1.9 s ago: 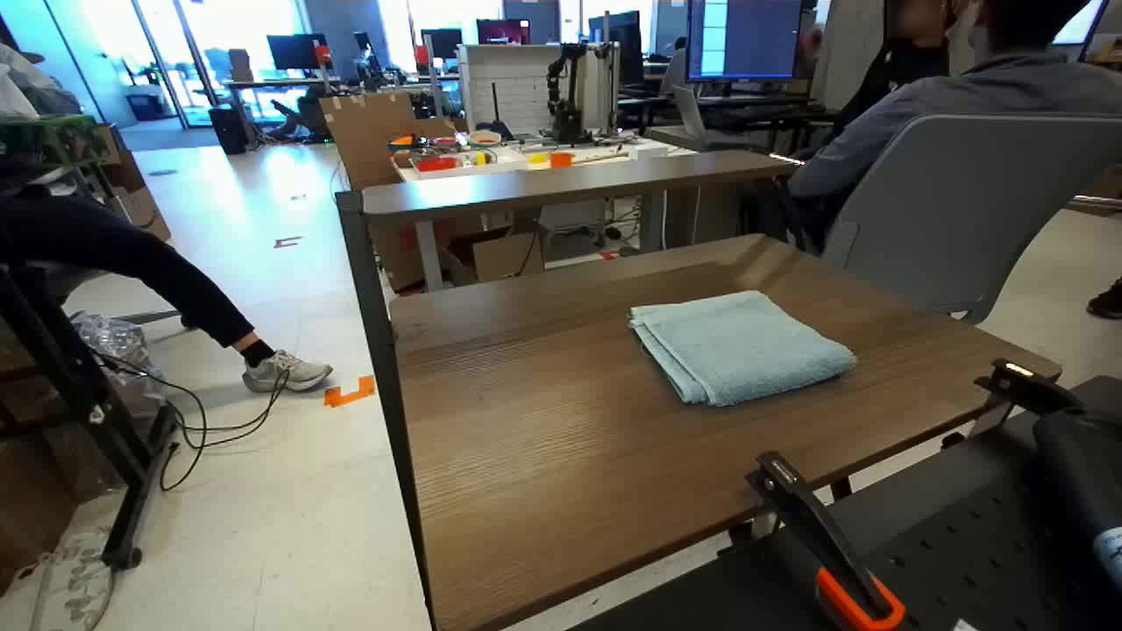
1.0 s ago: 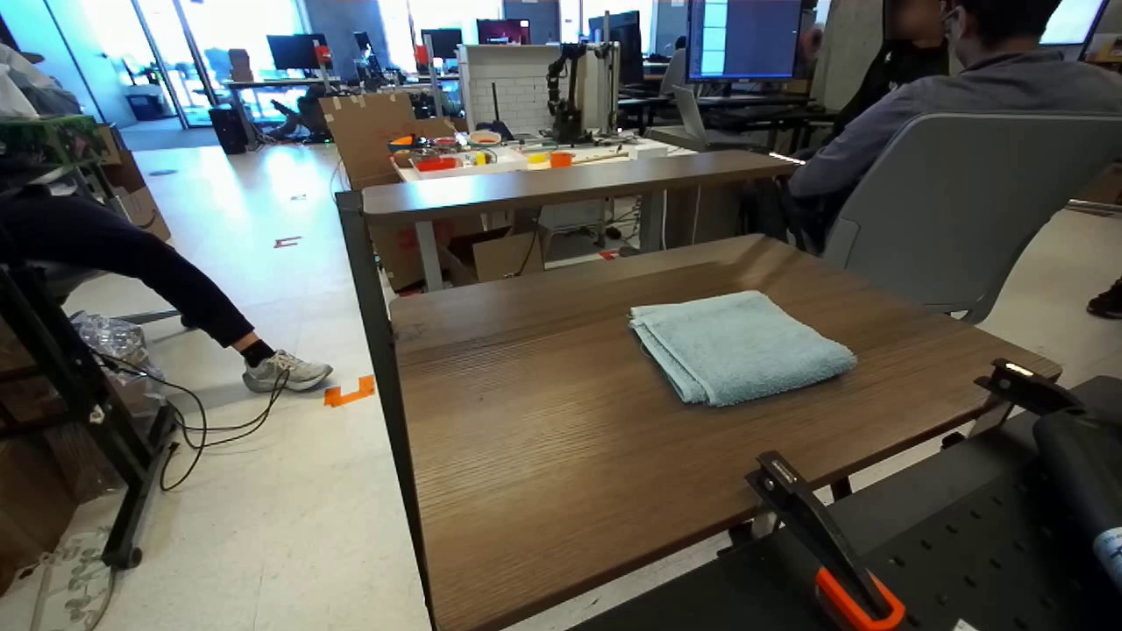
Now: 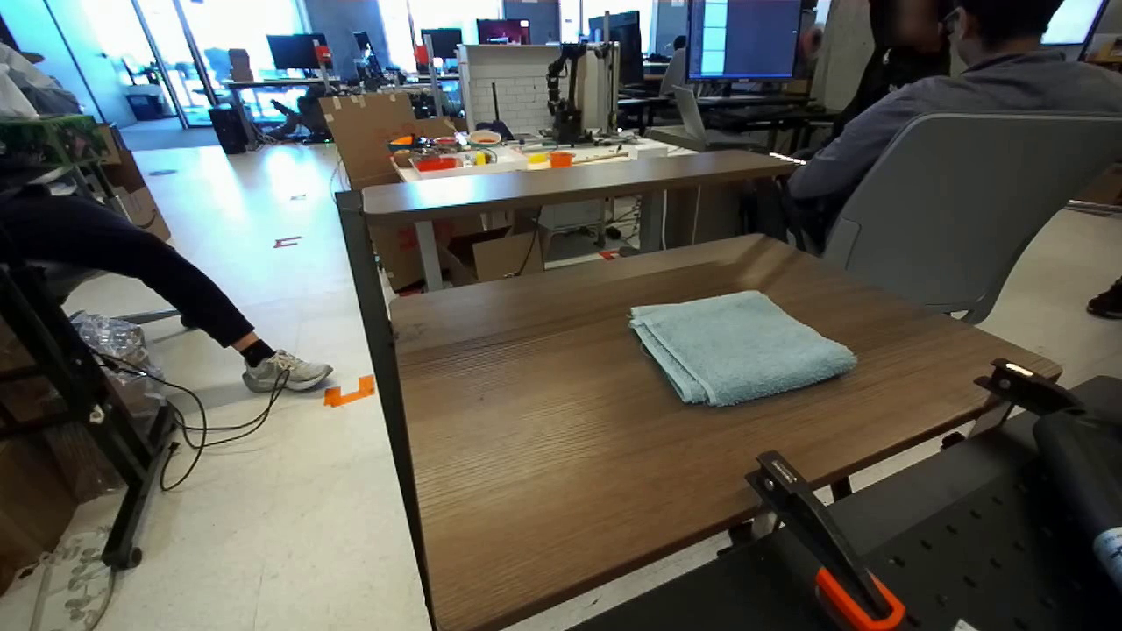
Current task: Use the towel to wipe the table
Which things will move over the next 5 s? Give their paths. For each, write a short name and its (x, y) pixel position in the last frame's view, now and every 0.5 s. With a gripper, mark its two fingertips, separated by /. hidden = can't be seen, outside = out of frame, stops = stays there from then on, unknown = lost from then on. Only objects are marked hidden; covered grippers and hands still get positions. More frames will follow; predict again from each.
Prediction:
gripper: outside (1062, 2)/outside (953, 31)/(848, 3) (835, 187)/(745, 195) (789, 261)/(706, 272) (783, 297)/(704, 305) (780, 315)/(702, 322) stops

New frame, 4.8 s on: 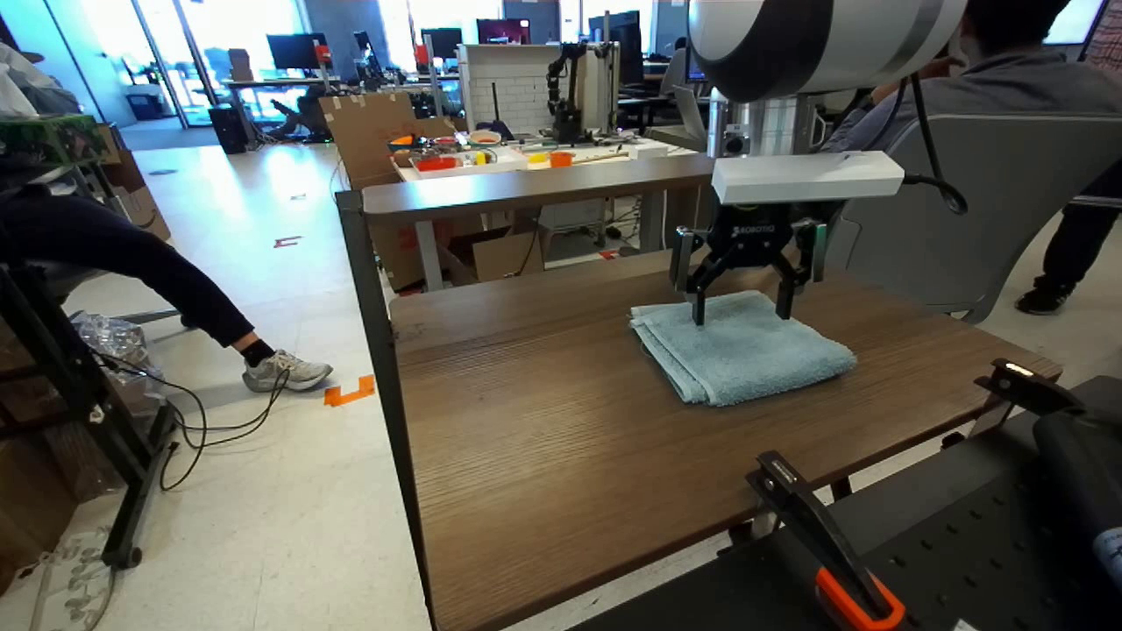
light blue folded towel: (740, 347) (740, 347) (723, 348) (701, 350) (618, 375) (541, 396) (559, 366) (587, 351) (614, 335) (654, 321) (719, 310)
gripper: (780, 315)/(702, 321) (780, 316)/(702, 322) (777, 339)/(700, 347) (735, 359)/(676, 366) (614, 379)/(596, 380) (552, 404)/(543, 404) (594, 364)/(542, 367) (651, 313)/(579, 313) (672, 325)/(602, 321) (717, 306)/(649, 302) (786, 295)/(717, 296)

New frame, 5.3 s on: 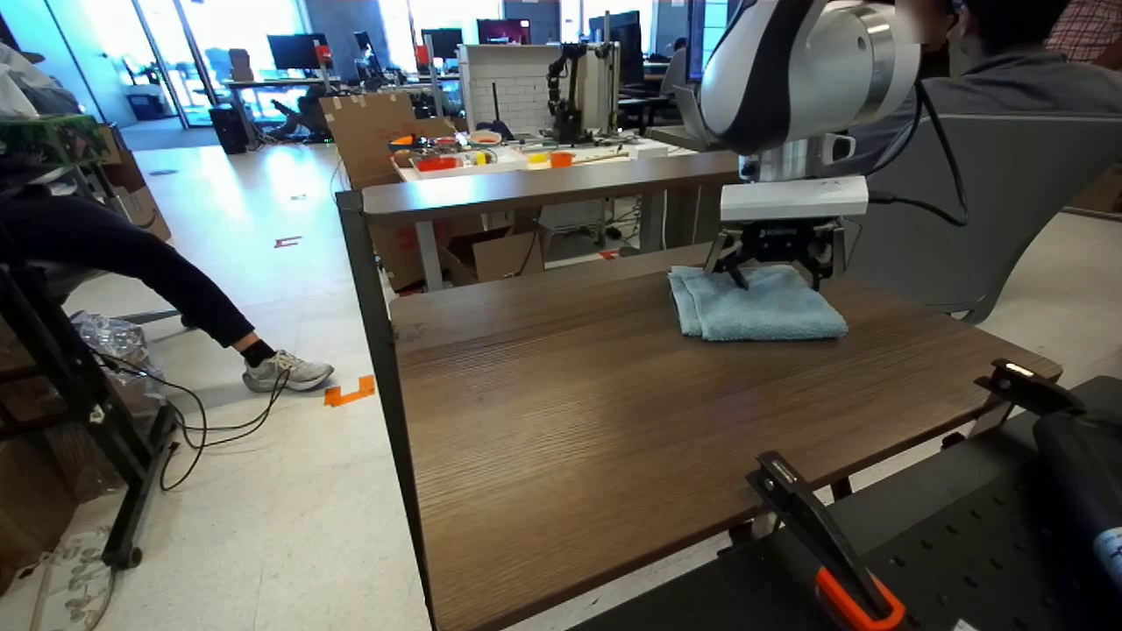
light blue folded towel: (754, 305) (769, 325) (706, 355) (643, 384) (623, 373) (692, 331) (736, 316) (758, 323) (775, 328) stops
gripper: (811, 301)/(741, 302) (846, 324)/(770, 332) (865, 358)/(784, 379) (744, 367)/(666, 393) (650, 332)/(576, 346) (737, 299)/(668, 306) (837, 290)/(762, 299) (839, 292)/(761, 298) (853, 268)/(767, 271) stops

